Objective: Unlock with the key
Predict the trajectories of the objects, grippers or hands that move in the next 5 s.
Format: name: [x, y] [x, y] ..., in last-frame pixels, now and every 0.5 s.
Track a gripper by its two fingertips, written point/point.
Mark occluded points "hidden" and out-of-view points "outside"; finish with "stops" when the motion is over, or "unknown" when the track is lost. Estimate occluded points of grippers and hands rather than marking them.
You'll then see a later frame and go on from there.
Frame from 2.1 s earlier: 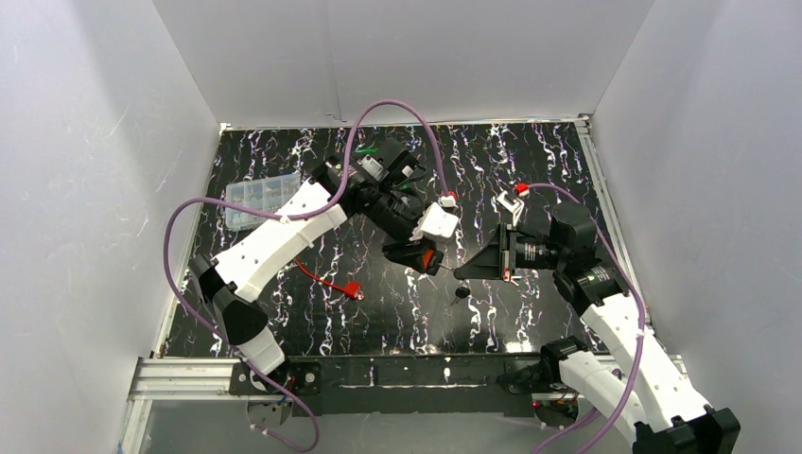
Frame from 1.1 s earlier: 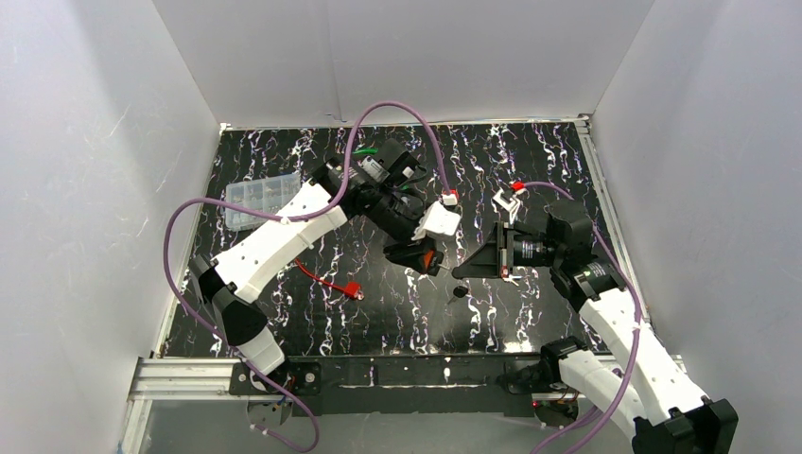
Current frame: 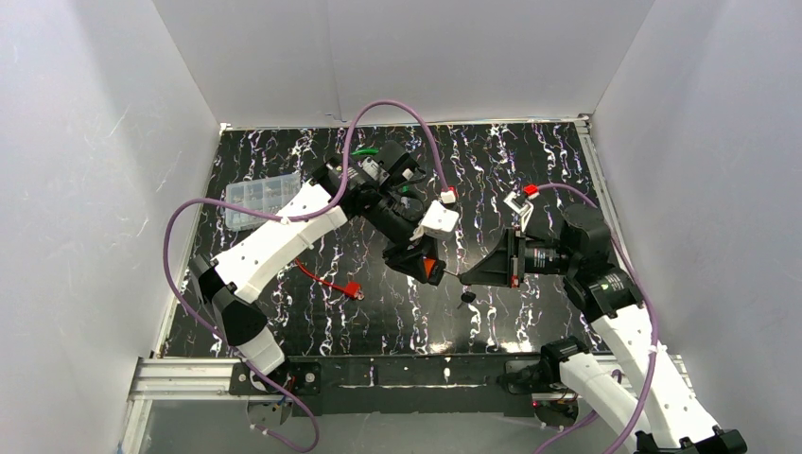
black-headed keys on a ring: [465, 288] [462, 288] [460, 285] [457, 279] [454, 276] [453, 278] [455, 278] [458, 278] [462, 278] [464, 270] [466, 263]
left gripper: [425, 280]/[434, 261] [427, 278]/[435, 259] [428, 275]/[435, 257] [429, 270]/[436, 254] [431, 269]/[437, 253] [434, 272]/[440, 257] [437, 274]/[443, 259] [441, 275]/[447, 260] [445, 275]/[451, 260] [449, 275]/[455, 260] [451, 269]/[456, 254]
right gripper: [460, 280]/[460, 275] [456, 280]/[456, 275] [454, 277]/[454, 272] [451, 272]/[451, 267] [448, 269]/[448, 264] [446, 269]/[446, 264] [447, 269]/[447, 264] [451, 268]/[451, 263] [455, 267]/[455, 262] [457, 263]/[457, 258] [460, 256]/[460, 251]

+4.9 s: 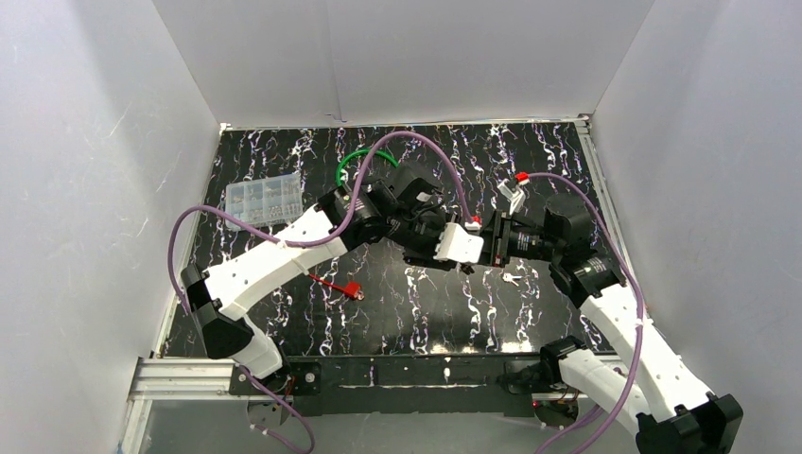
orange padlock with black shackle: hidden hidden hidden [456, 265] [460, 262] [452, 291] [442, 325] [419, 309] [413, 305] hidden hidden
black-headed keys on a ring: [467, 263] [463, 263] [468, 262] [481, 278] [489, 277] [458, 306] [422, 339] [393, 323] [390, 317] stops
left gripper: [451, 270]/[456, 255] [451, 266]/[456, 251] [455, 267]/[460, 252] [439, 270]/[449, 245] [440, 283]/[456, 252] [443, 280]/[453, 261] [445, 276]/[450, 267] [411, 304]/[427, 286] [398, 314]/[426, 284] [395, 322]/[438, 302] [398, 317]/[431, 304]
right gripper: [460, 257]/[460, 252] [459, 255]/[459, 249] [461, 253]/[461, 248] [462, 268]/[463, 261] [465, 267]/[467, 258] [463, 271]/[468, 258] [460, 275]/[470, 258] [461, 289]/[467, 280] [459, 301]/[463, 293] [465, 298]/[470, 290] [467, 298]/[472, 290]

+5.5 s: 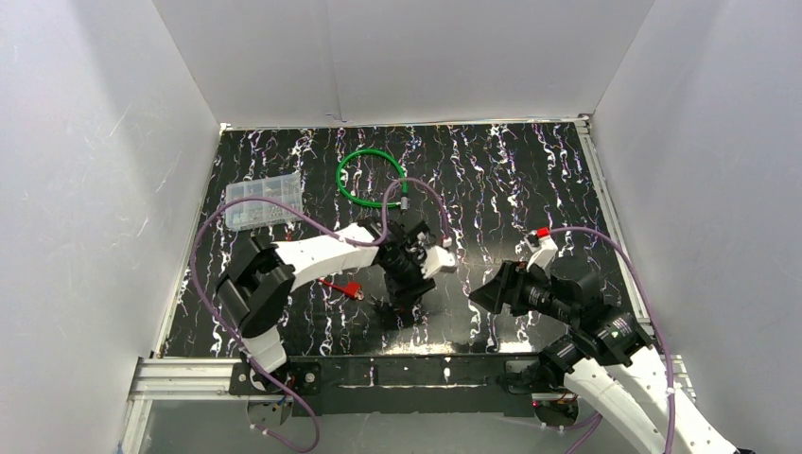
orange padlock with black shackle: hidden [430, 257] [426, 261] [426, 260] [425, 260] [426, 258] [433, 270] [435, 263] [437, 264] [439, 271] [442, 272]
black-headed keys on a ring: [401, 316] [401, 272] [402, 276] [399, 276] [400, 276] [406, 278] [412, 288] [410, 281] [414, 284] [416, 291] [419, 294]
left gripper: [401, 310]/[421, 302] [422, 270]/[431, 255] [424, 272]/[432, 257] [424, 272]/[432, 257] [424, 271]/[432, 256] [428, 279]/[438, 252] [424, 266]/[429, 240] [432, 280]/[438, 252] [435, 286]/[441, 261] [434, 290]/[442, 271] [437, 290]/[445, 271]
right gripper: [469, 299]/[474, 291] [449, 278]/[452, 272] [441, 258]/[444, 253] [437, 258]/[439, 253] [434, 255]/[435, 250] [436, 257]/[437, 252] [442, 265]/[442, 260] [440, 258]/[440, 253] [442, 260]/[442, 255] stops

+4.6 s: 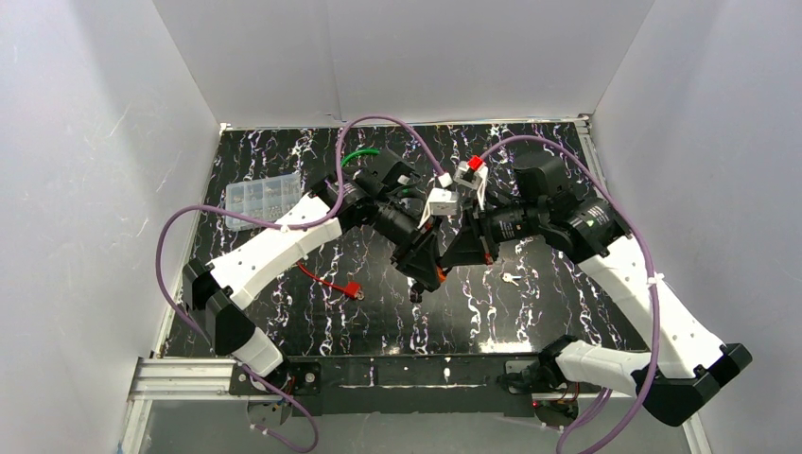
orange padlock with black shackle: [440, 272] [442, 272] [443, 250] [426, 163] [401, 178] [400, 173] [398, 166] [400, 163] [403, 162] [405, 161] [423, 156]
black-headed keys on a ring: [416, 292] [420, 295] [420, 276] [418, 205] [406, 209] [406, 202] hidden hidden hidden [411, 188] [423, 194]
left gripper: [434, 291]/[442, 272] [437, 290]/[445, 271] [437, 265]/[446, 251] [428, 176]/[431, 164] [406, 188]/[408, 175] [405, 183]/[407, 170] [403, 176]/[404, 164] [406, 173]/[407, 161] [411, 171]/[412, 159] [415, 169]/[415, 157] [432, 169]/[432, 158]
right gripper: [442, 265]/[441, 260] [445, 265]/[444, 260] [447, 244]/[459, 224] [469, 238]/[493, 217] [423, 228]/[444, 220] [398, 218]/[412, 207] [394, 218]/[406, 204] [396, 215]/[408, 199] [405, 210]/[417, 195] [420, 206]/[434, 198] [436, 210]/[445, 202]

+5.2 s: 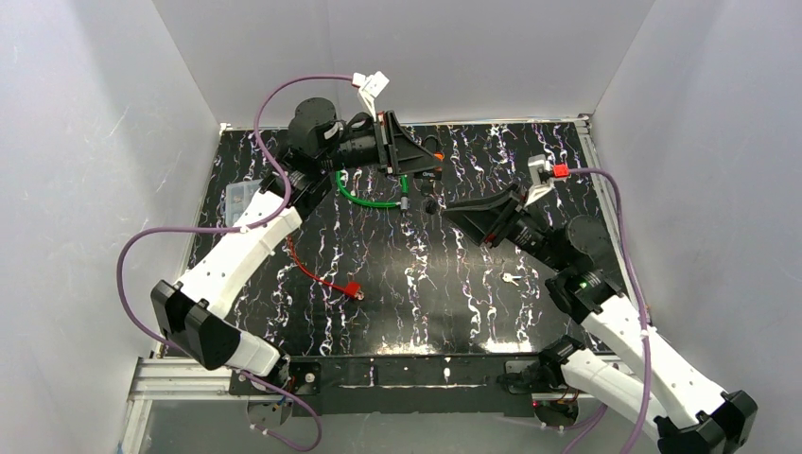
orange padlock with black shackle: [431, 154] [419, 152] [402, 148] [405, 159] [396, 152] [393, 151] [393, 151] [396, 151] [405, 159] [419, 185] [422, 206]
black-headed keys on a ring: [429, 197] [416, 192] [401, 186] [405, 194] [400, 188] hidden hidden hidden [408, 194] [415, 224] [414, 247]
left gripper: [440, 169]/[440, 159] [430, 165]/[430, 155] [412, 161]/[412, 151] [415, 172]/[415, 162] [407, 165]/[407, 155] [404, 162]/[404, 152] [403, 162]/[403, 152] [407, 163]/[407, 153] [416, 174]/[416, 163] [427, 204]/[427, 194] [427, 224]/[427, 214]
right gripper: [441, 213]/[447, 204] [436, 220]/[447, 206] [429, 217]/[455, 197] [400, 214]/[428, 190] [389, 225]/[409, 201] [385, 199]/[401, 188] [387, 194]/[399, 185] [394, 190]/[406, 182] [417, 193]/[433, 183] [447, 199]/[470, 185] [431, 197]/[447, 182]

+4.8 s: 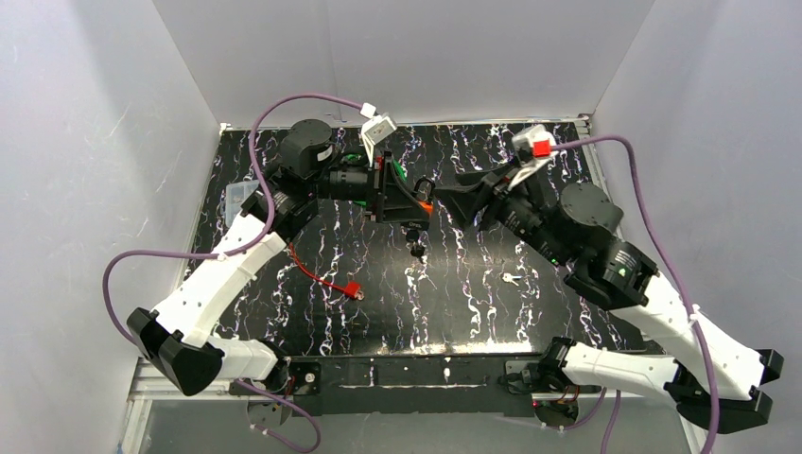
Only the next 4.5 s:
orange padlock with black shackle: [422, 203] [422, 211] [422, 213] [425, 209] [429, 207] [429, 212] [435, 262] [427, 294] [407, 295] [395, 293]
black-headed keys on a ring: [415, 245] [412, 250] [413, 248] [419, 242] [418, 239] [423, 245] [432, 291] [429, 323] [415, 320] [407, 317]
left gripper: [427, 222]/[427, 212] [426, 227]/[426, 217] [424, 231]/[424, 218] [413, 246]/[414, 217] [414, 250]/[412, 210] [421, 238]/[416, 205] [413, 232]/[409, 208] [404, 220]/[401, 198] [402, 211]/[399, 191] [402, 206]/[399, 187]
right gripper: [435, 192]/[456, 176] [425, 203]/[433, 193] [421, 203]/[425, 198] [427, 200]/[429, 196] [429, 199]/[431, 195] [423, 204]/[426, 199] [429, 255]/[432, 250] [421, 286]/[423, 281] [400, 290]/[405, 285] [388, 286]/[395, 282]

